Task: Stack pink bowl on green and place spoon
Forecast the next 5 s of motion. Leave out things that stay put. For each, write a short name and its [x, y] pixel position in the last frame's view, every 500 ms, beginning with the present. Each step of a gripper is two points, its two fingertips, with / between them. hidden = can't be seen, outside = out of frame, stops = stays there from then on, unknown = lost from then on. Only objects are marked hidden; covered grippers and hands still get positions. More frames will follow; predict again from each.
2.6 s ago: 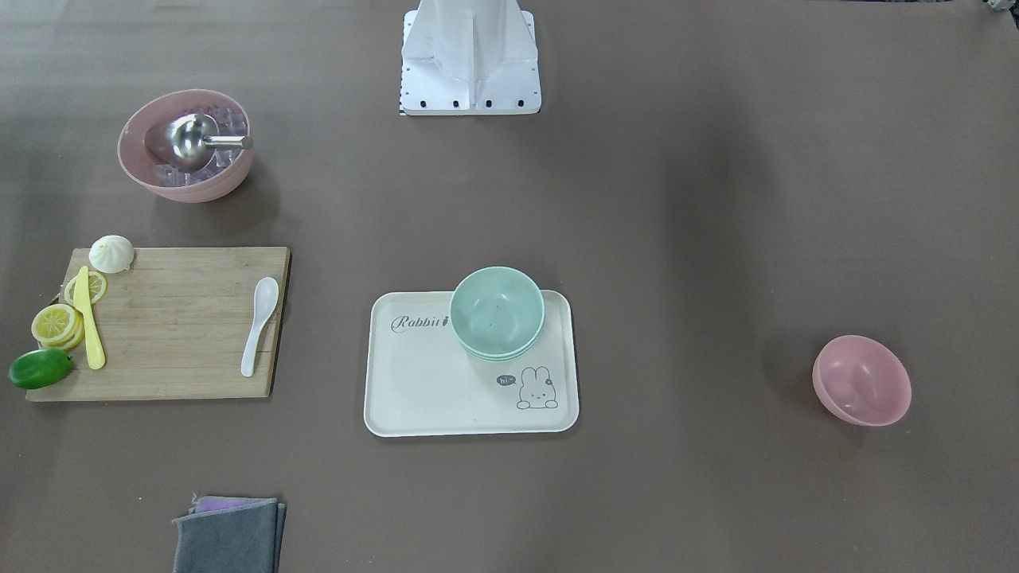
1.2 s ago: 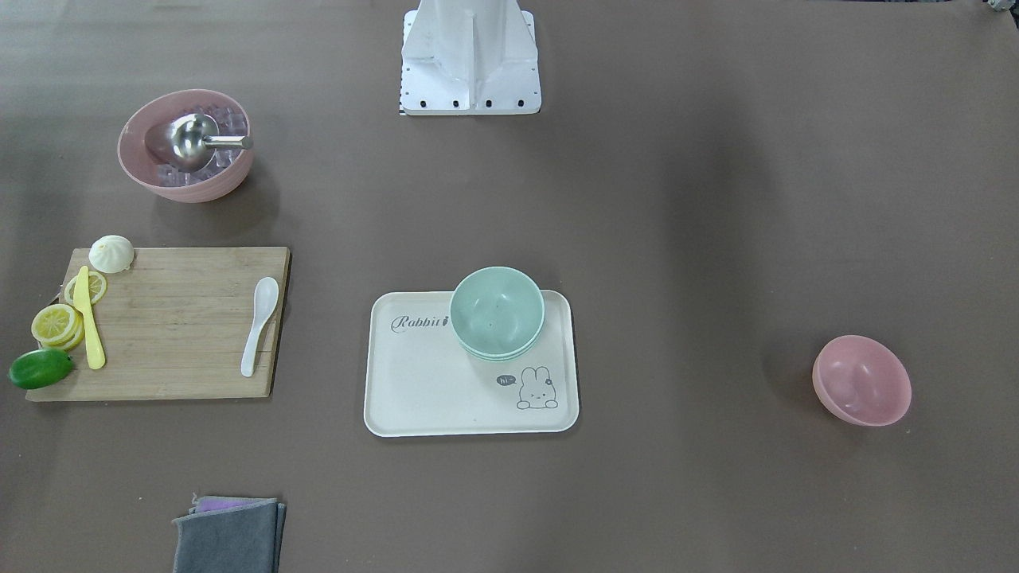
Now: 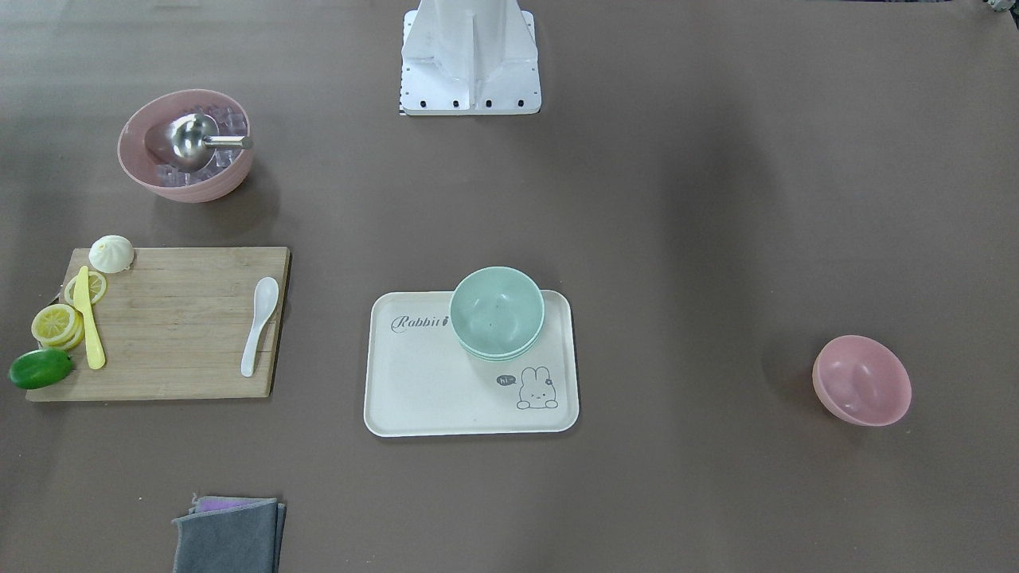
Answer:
robot's left gripper: outside outside outside outside outside outside/[992, 272] outside/[963, 348] [968, 391]/[906, 388] [934, 384]/[880, 381] [917, 378]/[884, 374] [926, 375]/[893, 371]

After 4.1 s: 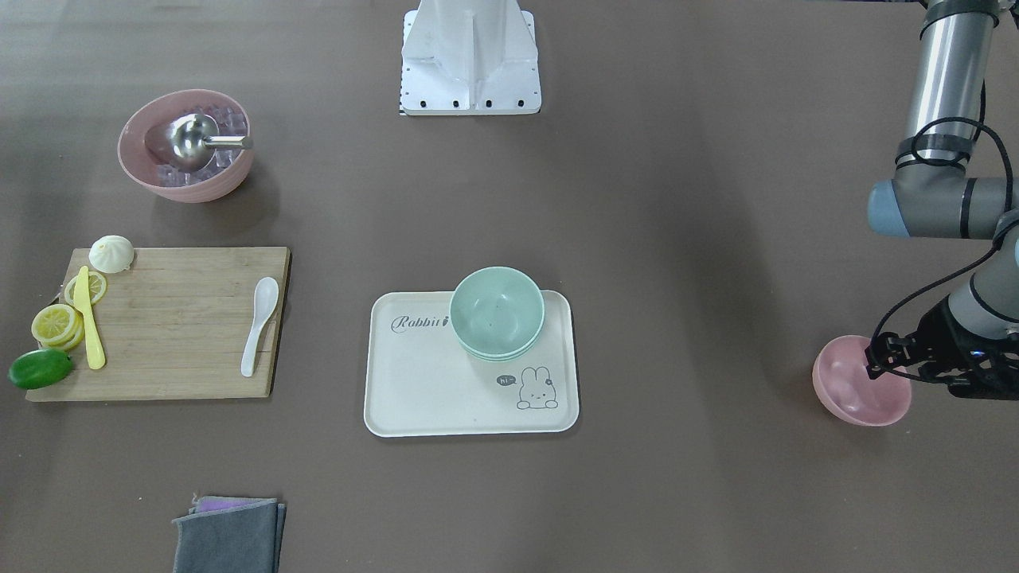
small pink bowl: [861, 380] [861, 380] [861, 380] [857, 375] [848, 365] stops
robot's left gripper: [930, 383]/[877, 380] [919, 377]/[887, 374] [926, 375]/[893, 371] [921, 376]/[895, 373] [906, 376]/[900, 375] [933, 366]/[932, 366] [943, 364]/[936, 363] [932, 365]/[888, 361] [916, 361]/[879, 358] [902, 359]/[900, 359] [931, 353]/[929, 353]

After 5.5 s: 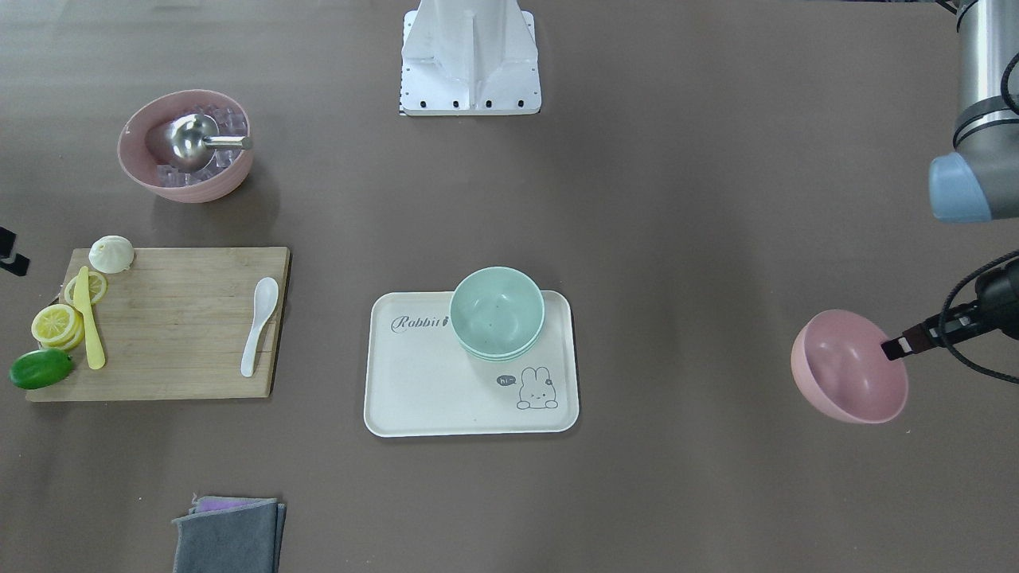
small pink bowl: [849, 366] [765, 356] [682, 345] [616, 336] [599, 333] [583, 329] [573, 328] [549, 319] [514, 307] [506, 307] [498, 307]
white spoon: [260, 322] [260, 322] [260, 322] [259, 322] [257, 322] [256, 322] [246, 325] [235, 328] stops
robot's left gripper: [896, 358]/[895, 359] [808, 346]/[806, 347] [735, 336]/[733, 337] [655, 321]/[653, 321] [630, 316]/[629, 317] [622, 314]/[620, 315] [623, 316]/[621, 316] [605, 308]/[603, 309] [550, 290]/[548, 291] [544, 286]/[542, 286] [557, 282]/[525, 288]
robot's right gripper: [30, 271]/outside [178, 308]/[112, 308] [256, 350]/[199, 346] [286, 343]/[233, 338] [285, 341]/[236, 336] [277, 343]/[241, 339] [259, 348]/[249, 347] [241, 351]/[232, 350] stops

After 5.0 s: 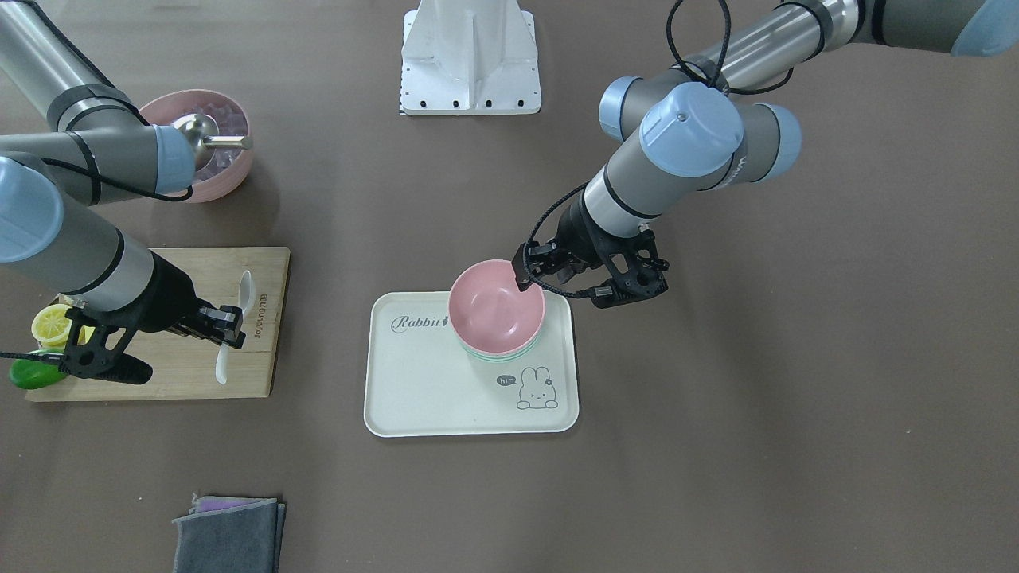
white spoon: [237, 322] [326, 322] [412, 324] [482, 329] [497, 316] [496, 322] [494, 329] stops
robot's left gripper: [561, 283]/[526, 289] [642, 303]/[588, 314] [741, 305]/[690, 313] [750, 304]/[700, 313] [750, 305]/[700, 313] [751, 307]/[701, 316] [753, 309]/[704, 318] [881, 318]/[832, 322] outside outside outside
robot's right gripper: [247, 346]/[237, 345] [301, 347]/[291, 346] [422, 356]/[410, 354] [489, 360]/[479, 358] [505, 343]/[495, 341] [503, 344]/[483, 340] [513, 339]/[454, 332] [413, 312]/[347, 309] [178, 280]/[95, 280] outside outside

